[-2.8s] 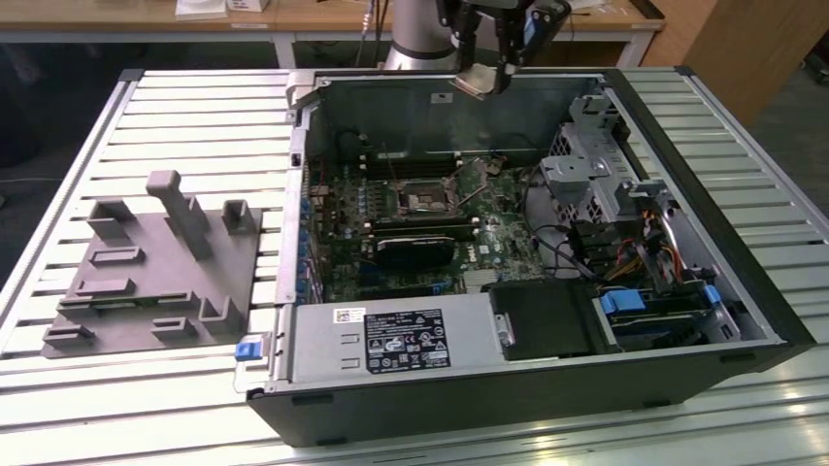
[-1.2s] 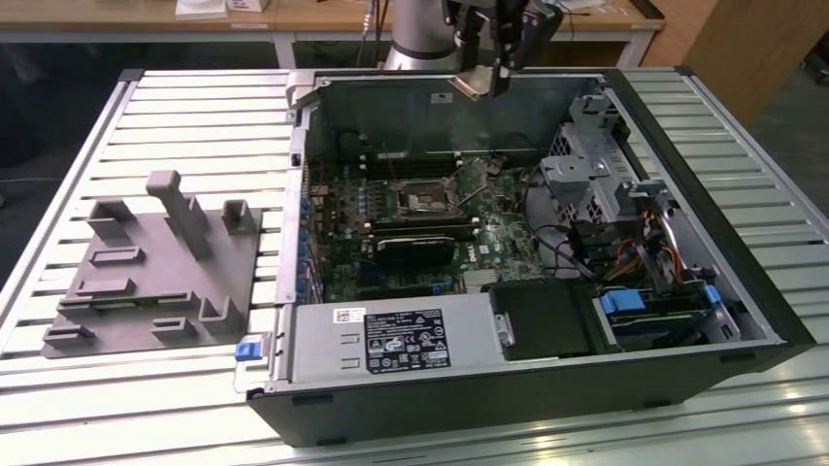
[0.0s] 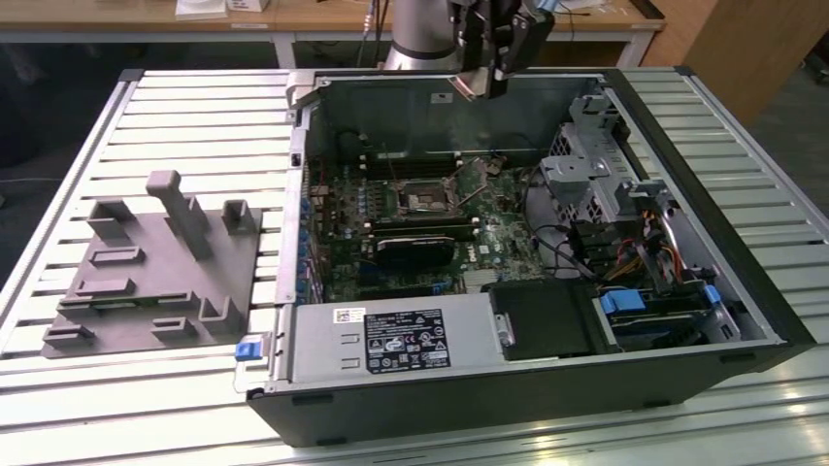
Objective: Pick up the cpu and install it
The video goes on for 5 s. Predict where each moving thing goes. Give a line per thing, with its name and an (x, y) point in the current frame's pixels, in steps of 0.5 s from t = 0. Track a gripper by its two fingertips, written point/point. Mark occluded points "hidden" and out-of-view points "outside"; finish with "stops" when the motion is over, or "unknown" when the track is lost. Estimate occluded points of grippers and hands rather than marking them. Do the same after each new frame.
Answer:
silver square CPU: (473, 84) (471, 84) (471, 85) (470, 85) (468, 87) (465, 88) (463, 89) (460, 90) (460, 94) (460, 97) (459, 100)
gripper: (492, 105)/(471, 82) (490, 107)/(472, 83) (489, 108)/(473, 83) (487, 108)/(472, 84) (480, 109)/(467, 84) (475, 110)/(463, 85) (473, 112)/(463, 87) (472, 115)/(463, 90) (471, 118)/(462, 94) stops

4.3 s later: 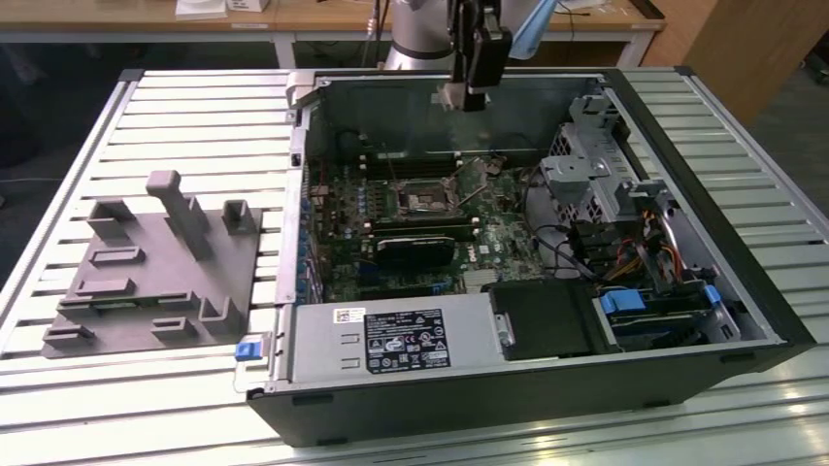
silver square CPU: (460, 96) (459, 99) (459, 102) (459, 105) (459, 107) (458, 109) stops
gripper: (471, 120)/(462, 95) (471, 123)/(462, 99) (470, 126)/(461, 102) (469, 129)/(461, 105) (469, 130)/(461, 106) stops

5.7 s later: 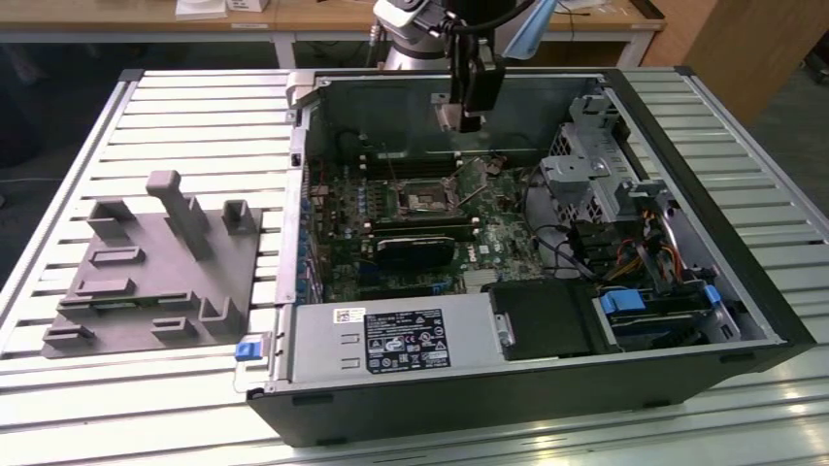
silver square CPU: (457, 116) (456, 119) (453, 126) (450, 126) (447, 128) (444, 131) (442, 134) (440, 139) (439, 145) (437, 149) (434, 153)
gripper: (468, 139)/(459, 114) (467, 142)/(459, 118) (464, 148)/(456, 123) (461, 147)/(453, 123) (457, 150)/(449, 126) (455, 153)/(448, 129) (453, 155)/(446, 132) (451, 160)/(444, 136) (449, 165)/(442, 141) (447, 171)/(441, 148) (446, 173)/(440, 150)

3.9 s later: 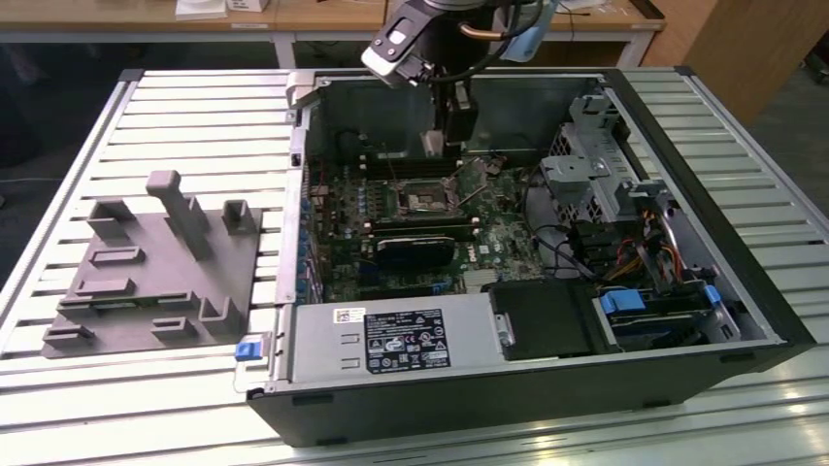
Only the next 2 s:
silver square CPU: (439, 144) (437, 148) (435, 152) (433, 157) (431, 159)
gripper: (449, 164)/(443, 140) (447, 171)/(441, 147) (446, 172)/(441, 149) (443, 176)/(438, 152) (440, 178)/(434, 155)

